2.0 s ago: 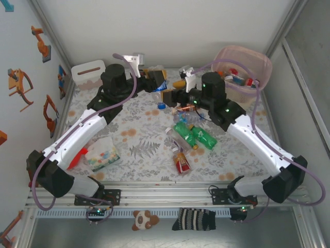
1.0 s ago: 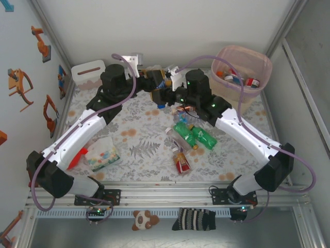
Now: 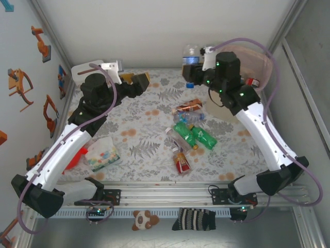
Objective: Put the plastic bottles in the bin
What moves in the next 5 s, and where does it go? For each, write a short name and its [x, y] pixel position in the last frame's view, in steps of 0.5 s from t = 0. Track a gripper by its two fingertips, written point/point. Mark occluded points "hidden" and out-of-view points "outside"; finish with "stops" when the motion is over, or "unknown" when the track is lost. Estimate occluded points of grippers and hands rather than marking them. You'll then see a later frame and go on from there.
clear bottle with blue label and blue cap: [191, 65] [235, 53] hidden hidden [237, 69] [237, 71] [237, 71] [234, 72] stops
robot's left gripper: [134, 75]/[147, 75] [134, 79]/[147, 78] [134, 84]/[147, 83] [137, 86]/[149, 85] [140, 87]/[152, 86] [141, 87]/[152, 85] [141, 87]/[153, 85] [142, 88]/[153, 86] [142, 88]/[153, 86] [141, 98]/[153, 96] [134, 114]/[146, 111]
robot's right gripper: [184, 68]/[193, 67] [227, 54]/[234, 59] [239, 58]/[240, 66] [244, 59]/[241, 67] [247, 56]/[240, 70] [256, 46]/[252, 62] [251, 45]/[254, 59] [243, 58]/[248, 69] [246, 48]/[254, 58] [229, 64]/[240, 68] [193, 109]/[202, 107]

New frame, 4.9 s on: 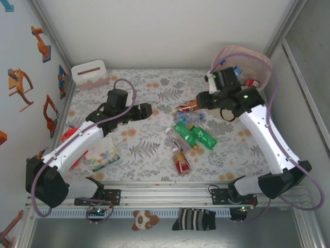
clear bottle with purple label and white cap: [178, 139] [178, 139] [178, 139] [179, 142] [180, 144] [181, 144] [180, 142] [181, 127] [197, 97] [233, 72] [260, 64]
robot's left gripper: [137, 111]/[149, 109] [119, 118]/[131, 113] [112, 123]/[123, 116] [111, 123]/[123, 116] [111, 125]/[122, 117] [111, 126]/[123, 118] [111, 126]/[123, 118] [111, 126]/[123, 118] [111, 125]/[123, 118] [112, 124]/[124, 117] [113, 122]/[125, 115]
robot's right gripper: [199, 101]/[209, 100] [172, 126]/[180, 122] [162, 132]/[169, 127] [164, 136]/[171, 130] [166, 138]/[174, 132] [168, 141]/[175, 135] [170, 139]/[175, 134] [164, 117]/[170, 113] [186, 80]/[194, 78] [237, 46]/[246, 46] [269, 43]/[278, 46]

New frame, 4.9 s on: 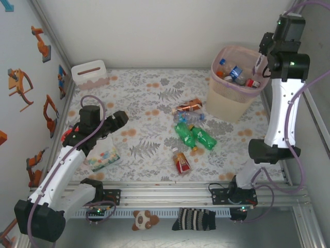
clear bottle with purple label and white cap: [261, 61] [255, 75] [252, 81] [251, 82] [251, 82] [251, 82] hidden hidden hidden [251, 82] [251, 82]
robot's left gripper: [113, 123]/[124, 116] [116, 124]/[127, 117] [117, 126]/[128, 118] [116, 126]/[127, 118] [117, 126]/[128, 119] [129, 125]/[140, 120] [135, 128]/[146, 124] [132, 124]/[145, 123] [119, 111]/[132, 116] [109, 112]/[124, 118] [109, 111]/[124, 118]
robot's right gripper: [269, 41]/[278, 43] [259, 58]/[267, 60] [251, 73]/[258, 75] [248, 77]/[257, 80] [254, 67]/[266, 72] [250, 65]/[262, 69] [204, 97]/[214, 97] [179, 128]/[188, 126] [173, 142]/[181, 140] [172, 152]/[180, 149] [173, 153]/[178, 151]

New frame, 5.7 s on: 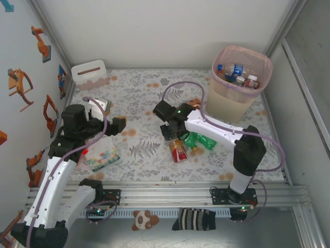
bottle with red and gold label: [177, 149] [185, 122] [213, 85] [233, 69] [236, 73] [235, 81] hidden hidden hidden hidden hidden
robot's right gripper: [168, 137]/[174, 136] [177, 107]/[183, 106] [214, 65]/[220, 67] [230, 44]/[237, 42] [227, 55]/[232, 51] [222, 75]/[228, 68] [223, 69]/[231, 62] [220, 67]/[229, 67] [193, 90]/[202, 88] [181, 124]/[191, 120] [176, 131]/[187, 126]

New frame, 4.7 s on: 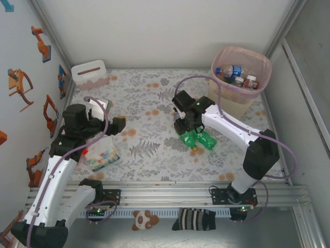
green bottle with yellow cap: [186, 136] [186, 136] [186, 136] [185, 130] [183, 124] [181, 118] [206, 92] [231, 70] [237, 57] [228, 62] [226, 65]
robot's right gripper: [180, 131]/[190, 126] [174, 131]/[185, 125] [175, 134]/[185, 127] [176, 135]/[184, 129] [175, 131]/[183, 125] [169, 110]/[180, 106] [196, 78]/[209, 77] [232, 48]/[244, 52] [243, 35]/[250, 43] [231, 47]/[236, 56] [231, 51]/[236, 61]

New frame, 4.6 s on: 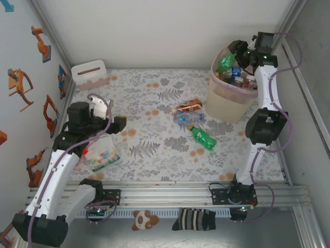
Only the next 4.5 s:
green bottle with yellow cap: [226, 63] [225, 65] [223, 69] [222, 71] stops
robot's right gripper: [230, 49]/[234, 58] [233, 50]/[239, 61] [236, 46]/[239, 51] [225, 58]/[226, 59] [223, 62]/[224, 63] [226, 58]/[229, 60] [211, 83]/[216, 83] [191, 114]/[197, 112] [186, 128]/[193, 123] [188, 133]/[194, 126]

